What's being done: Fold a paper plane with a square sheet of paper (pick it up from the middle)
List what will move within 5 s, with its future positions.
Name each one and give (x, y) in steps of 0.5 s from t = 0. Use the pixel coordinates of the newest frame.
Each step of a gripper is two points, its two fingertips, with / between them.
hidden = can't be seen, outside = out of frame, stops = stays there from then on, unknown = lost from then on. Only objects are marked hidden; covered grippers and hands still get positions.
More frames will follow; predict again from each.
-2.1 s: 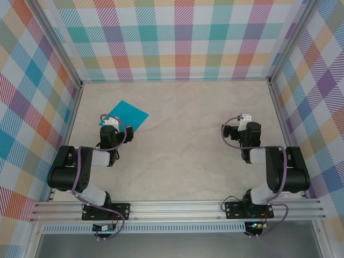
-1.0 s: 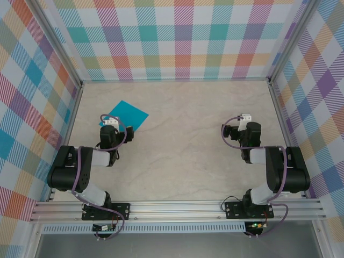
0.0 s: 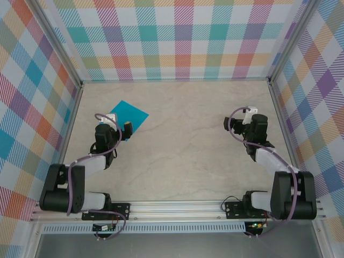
blue square paper sheet: (124, 120) (124, 120) (124, 120) (128, 123) (145, 135) (151, 138) (155, 141) (155, 141) (155, 141) (167, 143) (181, 146)
robot's left gripper: (109, 124)/(127, 123) (108, 111)/(124, 104) (122, 127)/(136, 118) (125, 132)/(138, 121) (158, 146)/(171, 135) (144, 142)/(159, 130) (121, 152)/(136, 141) (122, 153)/(139, 145) (125, 155)/(142, 147) (126, 155)/(143, 147) (134, 153)/(150, 146)
robot's right gripper: (228, 118)/(245, 119) (224, 121)/(239, 127) (213, 125)/(225, 132) (210, 129)/(222, 136) (210, 137)/(222, 145) (195, 136)/(207, 143) (161, 135)/(174, 139) (162, 140)/(175, 143) (162, 138)/(175, 140) (158, 140)/(171, 142) (187, 147)/(199, 149)

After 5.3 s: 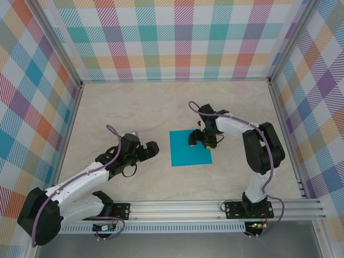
robot's left gripper: (140, 154)/(155, 147) (142, 153)/(158, 146) (143, 152)/(159, 145) (147, 151)/(163, 144) stops
robot's right gripper: (192, 145)/(204, 147) (189, 140)/(201, 144) (188, 140)/(201, 144) (186, 138)/(204, 140) (181, 143)/(199, 142) (182, 146)/(200, 146) stops

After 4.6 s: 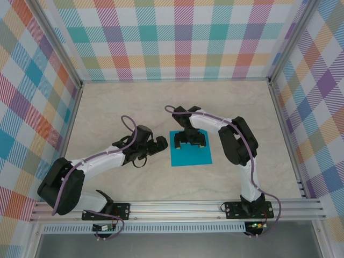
blue square paper sheet: (190, 147) (190, 147) (190, 147) (187, 145) (183, 144) (182, 143) (184, 144) (186, 145) stops
robot's left gripper: (149, 151)/(164, 144) (148, 151)/(164, 144) (148, 151)/(163, 144) (147, 149)/(161, 139) (153, 149)/(165, 140) (165, 149)/(175, 141) (175, 148)/(184, 141) (172, 143)/(182, 135) (178, 145)/(182, 142) (182, 143)/(182, 143) (181, 142)/(181, 142)
robot's right gripper: (181, 148)/(198, 147) (181, 148)/(198, 147) (185, 146)/(193, 146) (177, 134)/(183, 136) (179, 141)/(185, 145) (187, 139)/(194, 145) (188, 142)/(194, 147) stops

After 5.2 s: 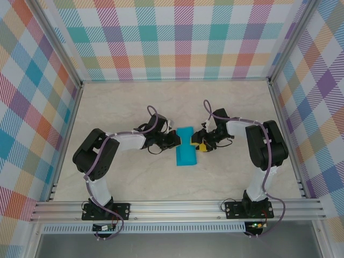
robot's left gripper: (181, 143)/(181, 143) (181, 143)/(181, 143) (170, 143)/(177, 140) (155, 142)/(164, 138) (155, 142)/(163, 138) (155, 142)/(164, 138) (156, 143)/(164, 139) (157, 143)/(165, 139) (158, 143)/(166, 139) (159, 143)/(167, 139) (169, 143)/(175, 140)

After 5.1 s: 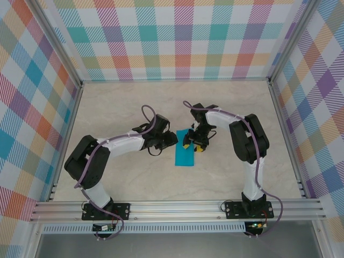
robot's left gripper: (171, 144)/(176, 141) (180, 144)/(180, 144) (181, 144)/(181, 144) (180, 145)/(180, 145) (180, 145)/(180, 145) (180, 145)/(180, 145) (170, 137)/(175, 135) (157, 138)/(163, 135) (161, 141)/(166, 139) (164, 143)/(168, 141) (176, 141)/(176, 141)

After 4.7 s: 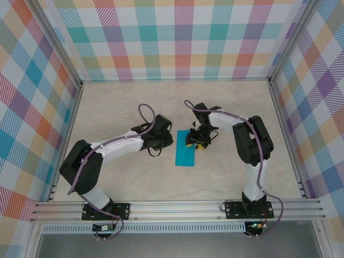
robot's left gripper: (168, 142)/(170, 141) (178, 142)/(178, 142) (180, 143)/(180, 143) stops
robot's right gripper: (189, 146)/(197, 148) (189, 147)/(197, 149) (189, 147)/(197, 149) (188, 146)/(197, 148) (196, 134)/(200, 136) (189, 142)/(189, 142) (190, 147)/(191, 147) (192, 149)/(192, 149) (190, 151)/(190, 151) (190, 152)/(191, 152) (191, 158)/(191, 158)

